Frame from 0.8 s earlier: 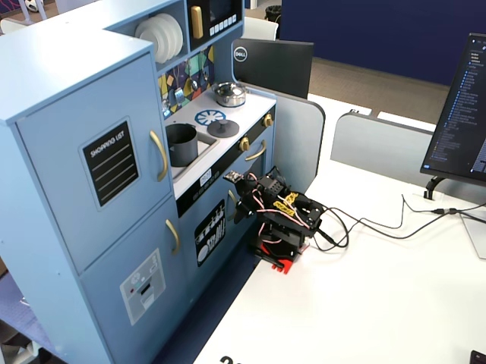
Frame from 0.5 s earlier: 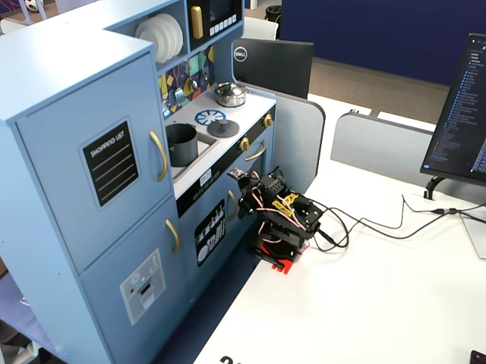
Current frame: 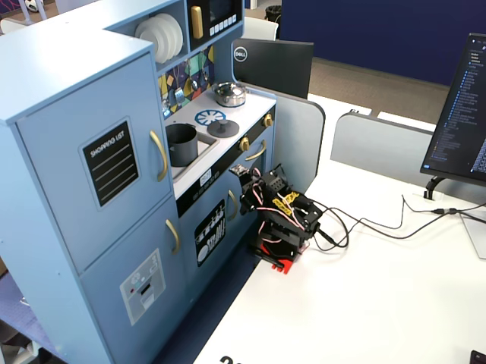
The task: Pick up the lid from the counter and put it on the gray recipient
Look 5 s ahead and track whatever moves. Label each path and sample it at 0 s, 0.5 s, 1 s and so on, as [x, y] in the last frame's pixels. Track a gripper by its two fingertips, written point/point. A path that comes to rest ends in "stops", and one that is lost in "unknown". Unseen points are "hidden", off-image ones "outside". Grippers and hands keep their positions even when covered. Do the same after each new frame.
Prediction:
gray pot lid: [223, 128] [223, 128] [223, 128] [223, 128] [223, 128] [224, 128] [224, 128] [216, 125] [202, 122] [188, 118] [182, 120]
black robot gripper: [241, 215]/[244, 212] [236, 159]/[238, 156] [229, 149]/[232, 146] [223, 139]/[226, 136] [217, 131]/[222, 127] [218, 129]/[222, 125] [218, 128]/[223, 123] [210, 125]/[215, 120] [196, 120]/[200, 115] [182, 115]/[186, 111] [174, 117]/[179, 112]

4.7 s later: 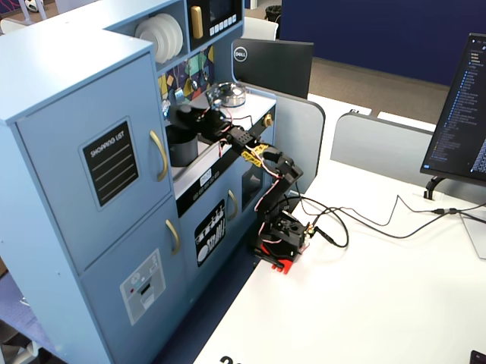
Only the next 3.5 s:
gray pot lid: [183, 117] [182, 122] [181, 128] [180, 132] stops
black robot gripper: [176, 113]/[180, 109] [173, 120]/[178, 114] [170, 128]/[177, 119] [175, 136]/[182, 126] [207, 155]/[212, 145] [227, 195]/[232, 186] [237, 224]/[240, 221] [235, 223]/[237, 221]

